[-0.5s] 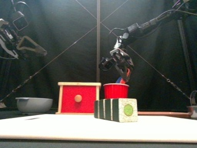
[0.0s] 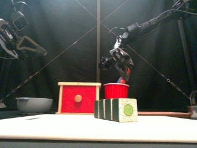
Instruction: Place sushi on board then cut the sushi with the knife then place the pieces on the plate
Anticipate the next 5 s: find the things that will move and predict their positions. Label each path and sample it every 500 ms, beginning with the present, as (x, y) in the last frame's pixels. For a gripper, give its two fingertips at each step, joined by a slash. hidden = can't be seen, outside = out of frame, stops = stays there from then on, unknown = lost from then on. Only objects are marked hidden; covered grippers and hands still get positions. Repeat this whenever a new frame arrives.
red plastic knife: (119, 89) (119, 80) (119, 71) (118, 60) (114, 42) (113, 31) (124, 51) (140, 65) (155, 77) (158, 82) (159, 84)
robot's left gripper: (41, 50)/(41, 50) (41, 50)/(41, 50) (41, 50)/(41, 50) (42, 49)/(42, 49) (45, 43)/(45, 43) (44, 34)/(44, 34) (47, 41)/(43, 35) (50, 51)/(46, 43) (62, 70)/(59, 64) (74, 87)/(72, 82) (84, 92)/(84, 88)
robot's right gripper: (124, 75)/(127, 77) (123, 69)/(125, 71) (122, 59)/(124, 62) (123, 44)/(125, 47) (127, 22)/(127, 26) (129, 13)/(128, 18) (142, 32)/(140, 37) (158, 41)/(155, 47) (170, 50)/(167, 56) (174, 54)/(171, 61) (174, 52)/(171, 59)

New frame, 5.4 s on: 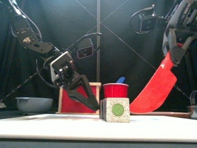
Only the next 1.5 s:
red plastic knife: (157, 84) (160, 74) (141, 65) (120, 63)
robot's left gripper: (88, 97)/(88, 94) (88, 90)/(88, 87) (83, 66)/(82, 61) (84, 65)/(82, 54)
robot's right gripper: (174, 52)/(171, 59) (178, 49)/(174, 57) (160, 40)/(157, 47) (141, 46)/(139, 51)

